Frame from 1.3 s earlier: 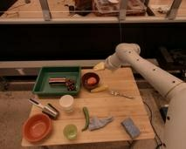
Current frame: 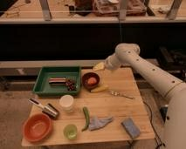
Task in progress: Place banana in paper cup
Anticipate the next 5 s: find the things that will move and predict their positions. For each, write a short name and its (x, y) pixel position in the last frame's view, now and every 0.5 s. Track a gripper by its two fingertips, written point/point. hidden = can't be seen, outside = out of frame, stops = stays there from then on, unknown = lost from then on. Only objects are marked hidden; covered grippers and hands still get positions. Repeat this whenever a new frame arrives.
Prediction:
robot's right gripper: (109, 72)/(94, 71) (109, 72)/(94, 71) (109, 72)/(94, 71) (111, 72)/(96, 75) (111, 71)/(97, 77) (107, 77)/(94, 84) (108, 78)/(97, 88) (106, 80)/(97, 91) (104, 82)/(96, 93) (100, 87)/(97, 92) (99, 89)/(99, 90)

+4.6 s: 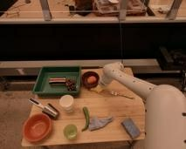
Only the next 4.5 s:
yellow banana: (99, 89) (100, 89) (99, 85) (97, 83) (91, 82) (74, 83) (66, 89) (69, 94) (69, 95) (68, 96)
robot's right gripper: (100, 88)/(98, 91) (99, 89)/(99, 90) (98, 85)/(98, 86) (98, 83)/(97, 84) (93, 83)/(93, 84) (74, 83)/(74, 84) (65, 89)/(64, 90) (70, 95)/(69, 96) (71, 91)/(68, 102) (71, 88)/(66, 105)

